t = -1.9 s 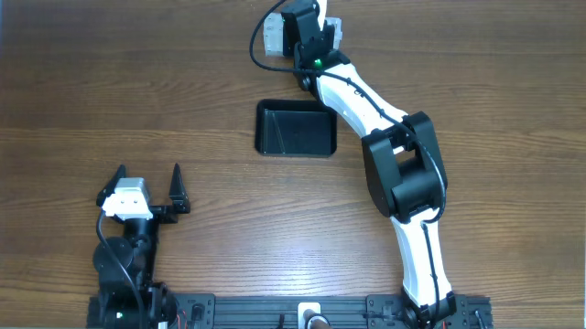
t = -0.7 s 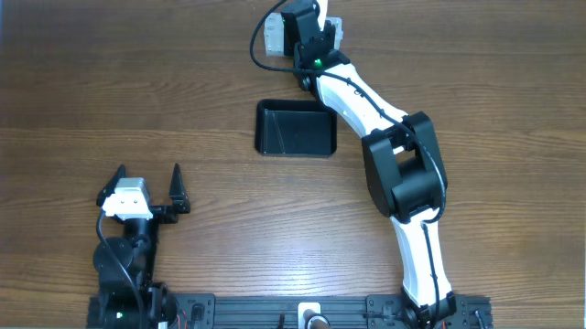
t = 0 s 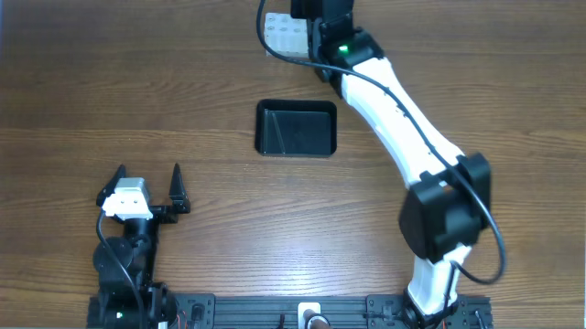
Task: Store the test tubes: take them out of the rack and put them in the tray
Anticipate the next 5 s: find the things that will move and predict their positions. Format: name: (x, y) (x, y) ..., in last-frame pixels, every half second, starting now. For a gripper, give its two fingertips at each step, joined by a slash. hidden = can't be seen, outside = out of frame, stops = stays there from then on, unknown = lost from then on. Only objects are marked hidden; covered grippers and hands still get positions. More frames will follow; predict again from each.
clear test tube: hidden hidden (295, 112) (294, 127) (294, 133) (288, 134) stops
robot's right gripper: outside (308, 42)/(309, 41) (293, 93)/(294, 92) (291, 108)/(293, 108) (290, 111)/(294, 110) (287, 115)/(296, 113) (294, 55)/(307, 51) (316, 33)/(336, 29) (324, 26)/(345, 24) (327, 19)/(347, 18) (327, 24)/(345, 23)

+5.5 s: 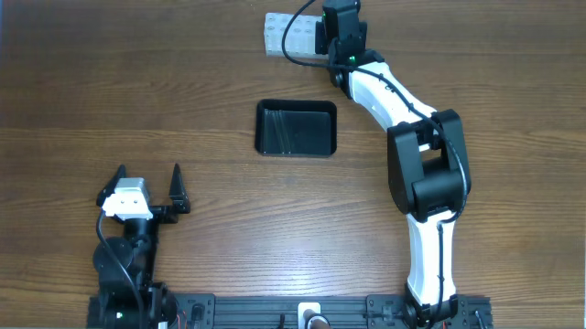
clear test tube: hidden hidden hidden hidden (311, 98) (313, 119) (316, 135) (312, 138) (307, 138) (301, 138) (300, 138)
robot's right gripper: (332, 22)/(342, 21) (335, 20)/(339, 20) (337, 15)/(340, 15) outside (310, 61)/(313, 60) (308, 102)/(310, 101) (311, 117)/(315, 117) (306, 117)/(316, 115) (329, 54)/(351, 50) (379, 117)/(427, 108) (388, 167)/(440, 160)

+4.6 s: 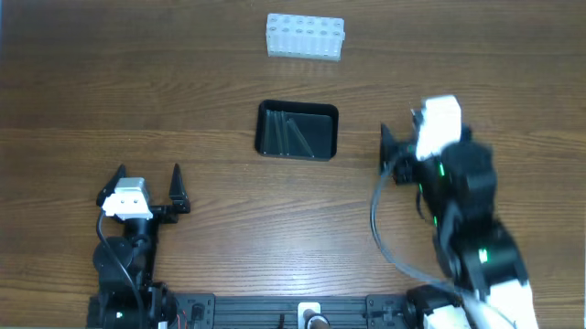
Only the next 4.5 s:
robot's right gripper: (384, 126)/(435, 117) (387, 169)/(438, 162) (387, 173)/(437, 168) (395, 170)/(445, 167) stops

